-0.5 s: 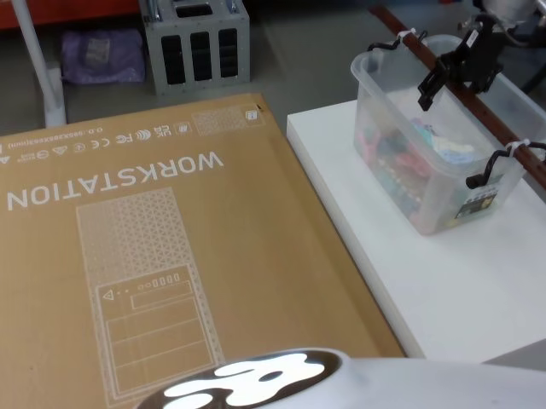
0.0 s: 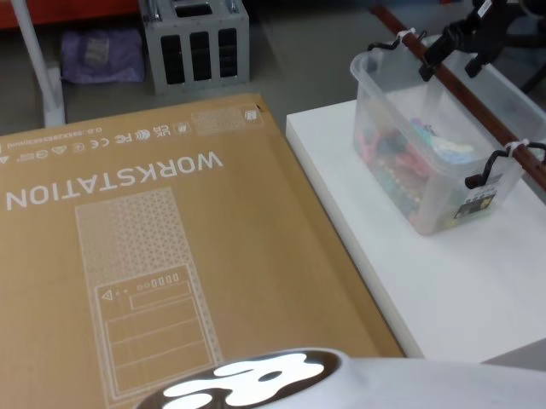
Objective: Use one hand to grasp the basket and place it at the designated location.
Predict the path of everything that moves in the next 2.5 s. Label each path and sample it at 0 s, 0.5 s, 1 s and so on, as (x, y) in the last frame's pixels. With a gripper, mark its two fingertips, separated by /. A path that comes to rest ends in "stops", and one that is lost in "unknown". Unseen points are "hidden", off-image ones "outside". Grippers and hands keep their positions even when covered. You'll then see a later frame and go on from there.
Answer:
gripper: (425, 78)/(470, 73) (428, 58)/(472, 56) (439, 34)/(482, 40) (446, 26)/(495, 24) stops

